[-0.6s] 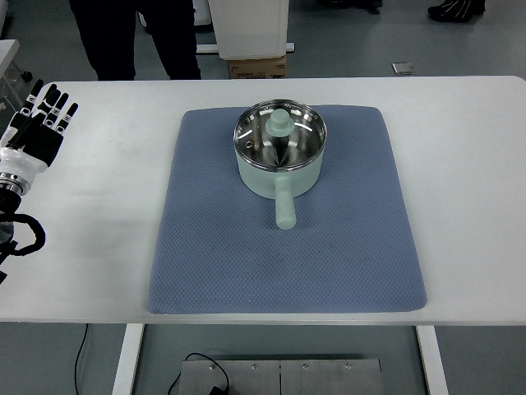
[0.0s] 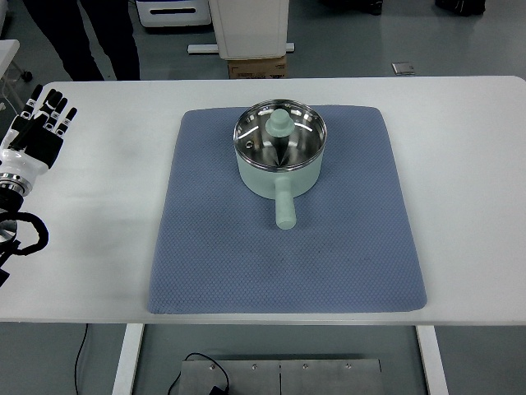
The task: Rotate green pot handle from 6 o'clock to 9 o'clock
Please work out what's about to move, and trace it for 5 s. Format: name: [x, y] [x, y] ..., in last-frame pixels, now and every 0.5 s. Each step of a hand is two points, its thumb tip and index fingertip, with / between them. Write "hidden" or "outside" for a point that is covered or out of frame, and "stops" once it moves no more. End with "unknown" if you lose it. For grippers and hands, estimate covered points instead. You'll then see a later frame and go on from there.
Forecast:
green pot with glass lid: [280, 154] [280, 154] [280, 154] [280, 154] [280, 154] [280, 154] [278, 154] [272, 153] [269, 152] stops
black and white robot hand: [53, 91]/[39, 86] [54, 40]/[33, 32] [126, 11]/[107, 0] [285, 44]/[286, 21] [332, 195]/[374, 143] [314, 246]/[361, 193] [289, 252]/[333, 204] [263, 241]/[306, 195] [241, 235]/[284, 188] [214, 221]/[254, 174] [185, 215]/[221, 170]

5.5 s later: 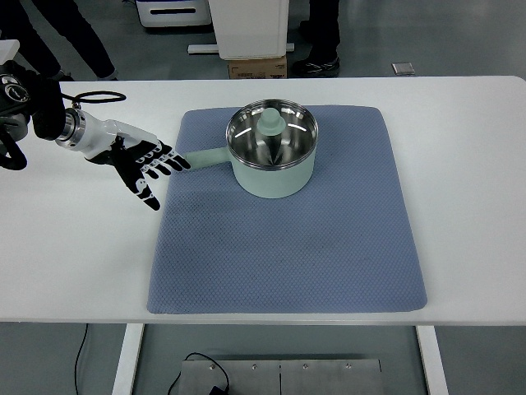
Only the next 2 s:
black and white robot hand: [157, 208]/[189, 167] [146, 134]/[168, 90] [135, 60]/[147, 13] [92, 60]/[99, 30] [49, 59]/[52, 48]

